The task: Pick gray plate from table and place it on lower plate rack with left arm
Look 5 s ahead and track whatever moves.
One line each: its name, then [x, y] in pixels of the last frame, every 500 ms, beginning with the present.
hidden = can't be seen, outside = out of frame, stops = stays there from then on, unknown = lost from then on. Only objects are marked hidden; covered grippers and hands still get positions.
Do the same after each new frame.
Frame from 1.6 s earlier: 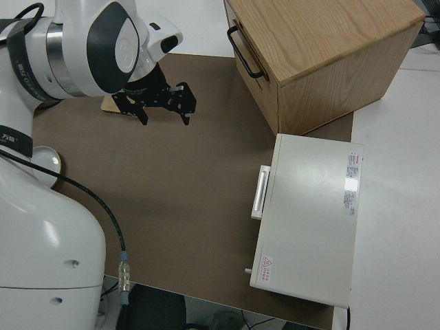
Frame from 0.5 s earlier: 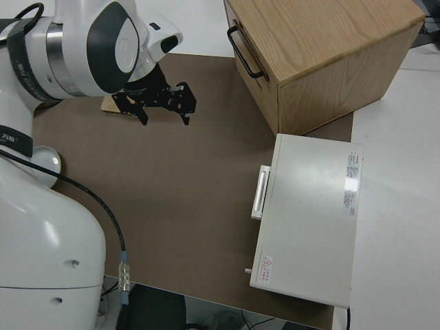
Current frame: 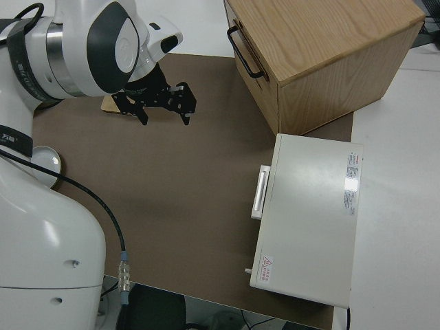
gray plate: [40, 168] [40, 168] [40, 168] [40, 168] [41, 167] [41, 167] [42, 165] [40, 161] [32, 156] hidden hidden

